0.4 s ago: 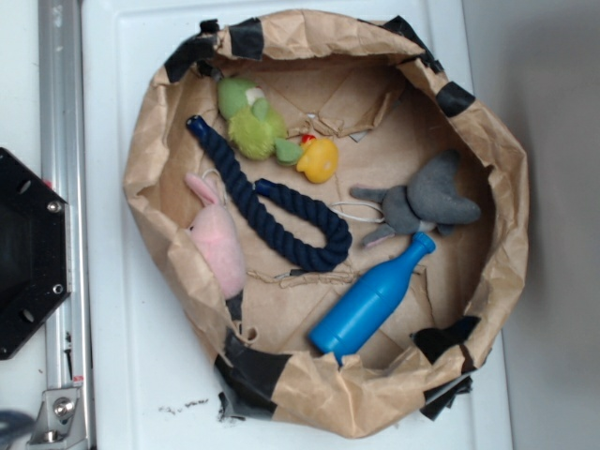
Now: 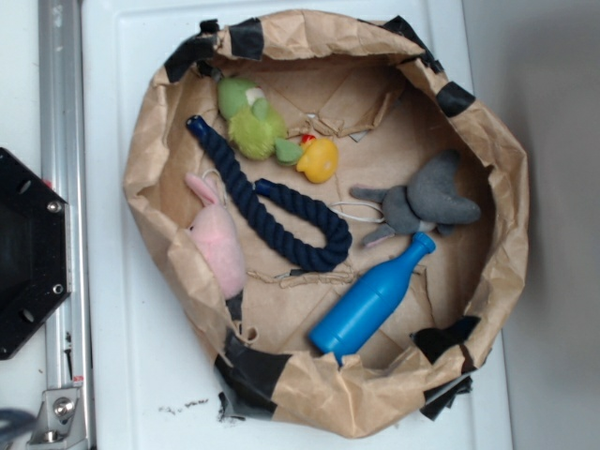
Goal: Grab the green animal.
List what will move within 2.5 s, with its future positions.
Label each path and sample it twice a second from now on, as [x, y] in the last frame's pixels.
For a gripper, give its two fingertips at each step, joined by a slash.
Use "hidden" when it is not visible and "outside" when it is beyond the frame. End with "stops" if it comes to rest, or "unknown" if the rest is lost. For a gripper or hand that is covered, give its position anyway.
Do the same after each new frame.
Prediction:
green plush animal: [254, 122] hidden hidden [254, 120] hidden [264, 139]
black robot gripper: outside outside [246, 130]/[308, 163] [250, 98]/[306, 127] [269, 103]/[302, 120] [279, 148]/[309, 164]

